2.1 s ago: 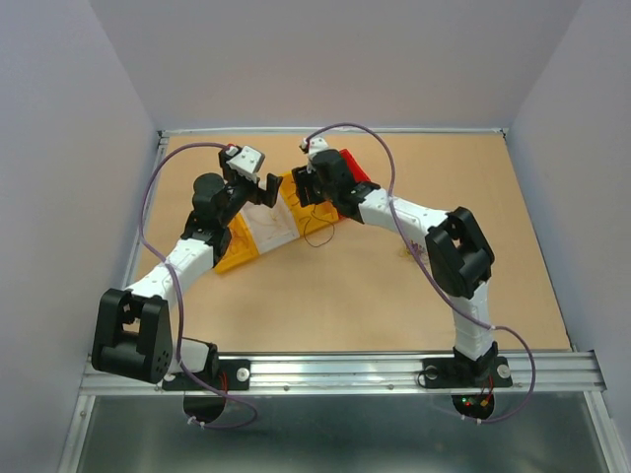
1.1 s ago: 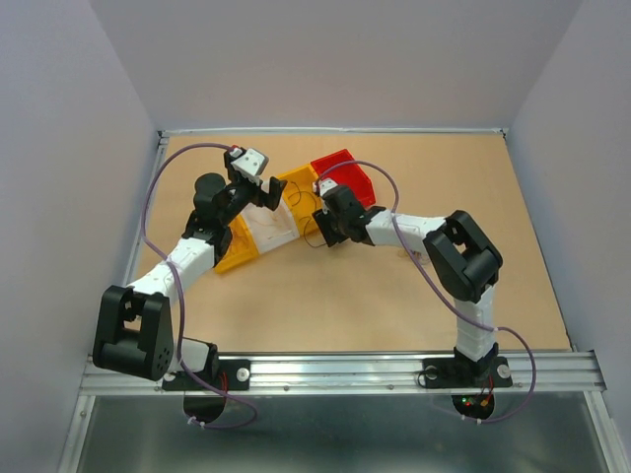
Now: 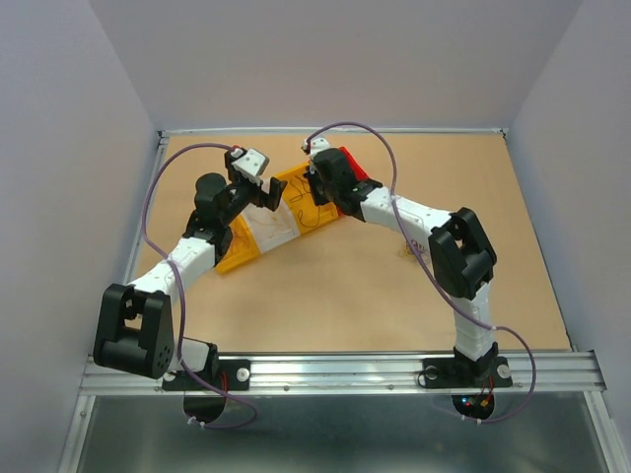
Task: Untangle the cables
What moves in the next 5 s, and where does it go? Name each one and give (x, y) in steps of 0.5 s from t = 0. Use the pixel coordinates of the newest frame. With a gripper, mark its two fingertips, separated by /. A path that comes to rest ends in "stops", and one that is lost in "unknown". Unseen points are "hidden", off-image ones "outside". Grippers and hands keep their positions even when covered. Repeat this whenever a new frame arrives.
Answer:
row of joined yellow, white and red bins: (284, 211) (284, 211) (284, 211) (284, 211) (283, 210) (284, 211) (289, 218) stops
red cable: (418, 249) hidden hidden hidden hidden (418, 249) (418, 249) (418, 249) (418, 249) hidden (428, 238)
robot's left gripper: (258, 163)/(286, 181) (258, 163)/(286, 181) (258, 163)/(286, 181) (259, 164)/(287, 182) (260, 168)/(287, 185) (260, 168)/(287, 185) (260, 168)/(287, 185) (260, 168)/(287, 185) (260, 168)/(287, 185) (265, 169)/(291, 187) (302, 185)/(321, 211)
robot's right gripper: (315, 189)/(315, 189) (304, 183)/(304, 183) (296, 181)/(296, 181) (307, 196)/(307, 196) (306, 207)/(306, 207) (310, 213)/(311, 212) (310, 221)/(314, 217) (307, 235)/(321, 223) (312, 216)/(330, 206) (359, 215)/(390, 209) (393, 231)/(419, 231)

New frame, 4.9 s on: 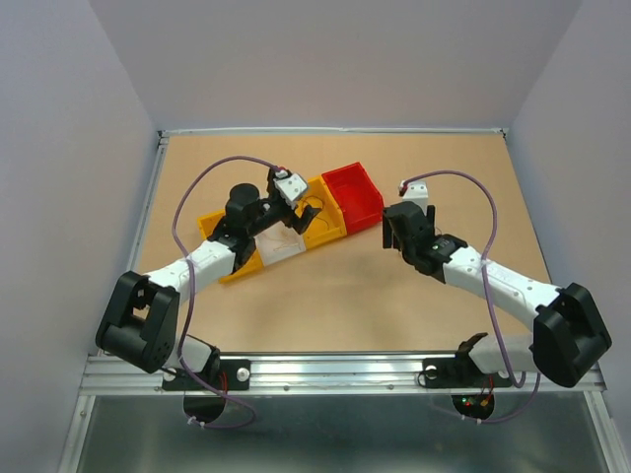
yellow cable: hidden hidden (367, 247) (369, 253) (357, 247) (440, 231) (441, 204) (384, 206) (337, 215) (307, 220) (279, 217)
blue cable: hidden (426, 236) (358, 257) (370, 268) (340, 264) (357, 270) (356, 275) (349, 276) stops
blue cable: hidden hidden (356, 257) (370, 266) (344, 261) (360, 268) (358, 275) (352, 277) stops
red cable: (428, 238) (428, 236) (362, 252) (370, 262) (347, 257) (361, 265) (359, 273) (356, 274) stops
black cable: hidden hidden (361, 254) (371, 263) (349, 258) (365, 267) (361, 275) (356, 278) stops
robot's left gripper: (298, 182)/(319, 207) (312, 195)/(327, 224) (330, 218)/(336, 251) (342, 229)/(345, 264) (353, 252)/(353, 255) (361, 264)/(361, 265) (358, 267)/(358, 281) (337, 215)/(346, 241) (250, 167)/(268, 172) (219, 162)/(243, 162) (210, 164)/(234, 162)
robot's right gripper: (392, 231)/(418, 230) (406, 243)/(406, 243) (386, 223)/(386, 223) (364, 234)/(364, 234) (363, 234)/(363, 234) (457, 222)/(457, 222) (481, 190)/(481, 190) (382, 187)/(382, 187) (337, 197)/(337, 197) (296, 190)/(296, 190) (269, 191)/(269, 191)

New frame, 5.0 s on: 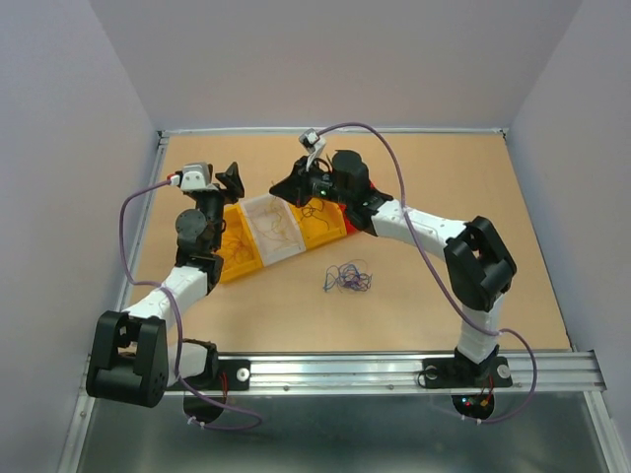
row of joined yellow, white and red bins: (292, 221) (297, 220) (305, 219) stops
yellow cable: (277, 217) (279, 224) (293, 233) (291, 232) (291, 232) hidden hidden hidden hidden hidden hidden
blue cable: (346, 277) (346, 277) (346, 277) (346, 277) (346, 277) (347, 280) (347, 283) (340, 281) (332, 288) (334, 287) (337, 278)
blue cable: (349, 278) (349, 278) (349, 278) (349, 278) (349, 278) (349, 280) (349, 283) (342, 281) (336, 286) (337, 286) (339, 279)
red cable: (354, 274) (354, 274) (354, 274) (354, 274) (354, 274) (353, 277) (353, 281) (348, 279) (342, 283) stops
black cable: (354, 279) (354, 279) (354, 279) (354, 279) (354, 279) (354, 281) (355, 283) (348, 281) (341, 285) stops
robot's left gripper: (210, 164)/(234, 162) (209, 164)/(233, 162) (214, 165)/(239, 164) (252, 169)/(278, 180) (341, 236)/(343, 264) (341, 268)/(340, 269) (341, 269)/(341, 269) (339, 265)/(339, 265) (338, 260)/(331, 283) (327, 289)/(326, 291) (336, 263)/(336, 263)
robot's right gripper: (269, 191)/(269, 191) (269, 210)/(269, 210) (277, 223)/(283, 218) (300, 208)/(321, 196) (406, 192)/(439, 194) (402, 199)/(435, 200) (394, 205)/(427, 201) (393, 206)/(426, 201) (393, 207)/(426, 201) (395, 206)/(428, 201) (391, 220)/(422, 205)

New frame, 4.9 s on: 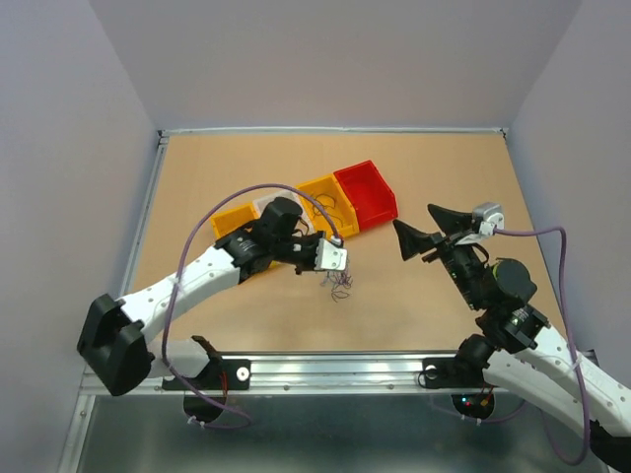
blue cable: (337, 281) (336, 261) (343, 229) (338, 198) (294, 189) (321, 231) (333, 258) (336, 266) (347, 247) (367, 188) (367, 199)
blue cable: (339, 282) (338, 262) (357, 231) (364, 218) (307, 269) (300, 276) stops
red cable: (340, 283) (338, 263) (357, 233) (363, 220) (298, 269) (290, 276) stops
black cable: (340, 286) (338, 265) (358, 234) (364, 221) (303, 271) (295, 278) stops
robot's left gripper: (336, 262)/(336, 262) (338, 235)/(338, 235) (337, 223)/(337, 223) (284, 186)/(284, 186) (283, 193)/(283, 193) (316, 230)/(316, 230) (331, 245)/(331, 245) (325, 221)/(325, 221) (299, 181)/(320, 203) (276, 171)/(304, 195) (291, 181)/(311, 211)
robot's right gripper: (391, 220)/(422, 205) (336, 274)/(346, 237) (322, 234)/(322, 233) (407, 198)/(410, 197) (397, 213)/(430, 209) (325, 247)/(342, 217) (315, 269)/(317, 238) (304, 266)/(304, 248) (313, 233)/(313, 233) (360, 175)/(360, 175) (360, 183)/(360, 183)

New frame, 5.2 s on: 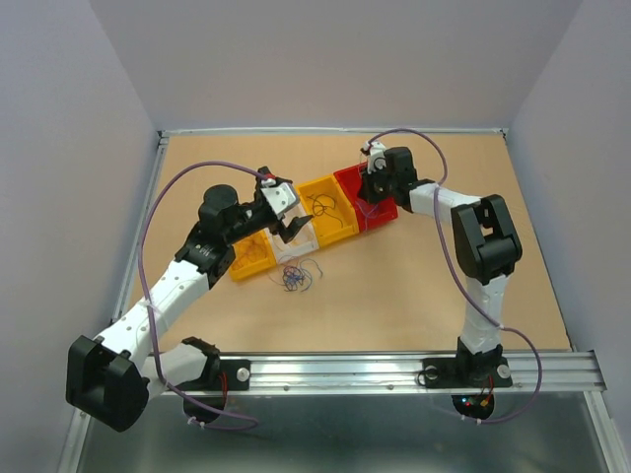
blue cable: (300, 276) (300, 276) (300, 276) (300, 276) (300, 276) (299, 290) (317, 259) (338, 232) (365, 197) stops
red cable: (290, 276) (290, 276) (290, 276) (290, 276) (290, 276) (283, 288) (301, 293) (308, 296) stops
black cable: (295, 278) (295, 278) (295, 278) (295, 278) (295, 278) (290, 291) (313, 292) (322, 293) stops
robot's left gripper: (293, 183)/(312, 215) (296, 186)/(314, 219) (298, 191)/(314, 224) (322, 223)/(328, 256) (313, 258)/(314, 284) (310, 287)/(310, 287) (316, 234)/(316, 234) (339, 217)/(339, 217) (379, 169)/(379, 169) (352, 170)/(366, 188) (314, 210)/(328, 242)
robot's right gripper: (358, 195)/(358, 195) (356, 198)/(358, 198) (355, 187)/(371, 182) (369, 194)/(390, 190) (378, 202)/(401, 195) (379, 206)/(402, 197) (364, 238)/(379, 216) (364, 222)/(381, 204) (441, 193)/(466, 197) (414, 200)/(441, 203) (336, 252)/(351, 235)

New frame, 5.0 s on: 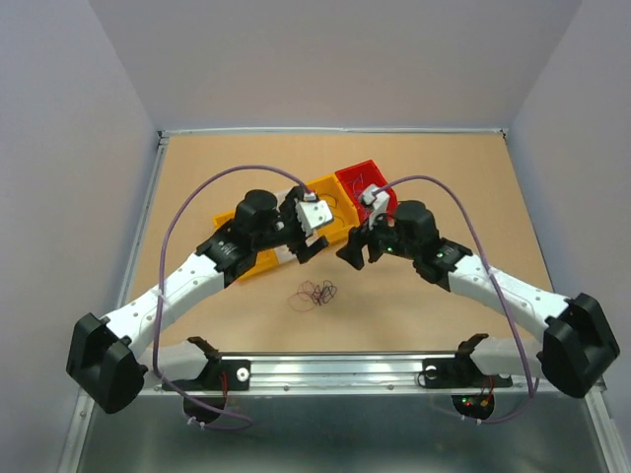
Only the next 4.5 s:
red cable: (308, 296) (310, 296) (322, 303) (324, 288) (324, 270) (321, 267) (319, 265) (317, 263) (260, 211) (241, 200)
black cable: (322, 293) (322, 293) (330, 299) (330, 281) (328, 261) (324, 257) (322, 253) (322, 248) (399, 229) (378, 241)
robot's left gripper: (314, 210)/(328, 242) (305, 262)/(309, 295) (299, 262)/(304, 293) (300, 259)/(304, 291) (300, 250)/(308, 286) (308, 248)/(316, 284) (315, 255)/(320, 281) (318, 260)/(318, 260) (266, 212)/(266, 212) (234, 207)/(234, 207)
robot's right gripper: (336, 252)/(351, 236) (322, 299)/(329, 271) (326, 298)/(328, 292) (323, 279)/(323, 279) (331, 246)/(331, 246) (326, 243)/(326, 243) (324, 239)/(324, 239) (322, 237)/(322, 237) (392, 214)/(392, 214) (390, 223)/(390, 223)

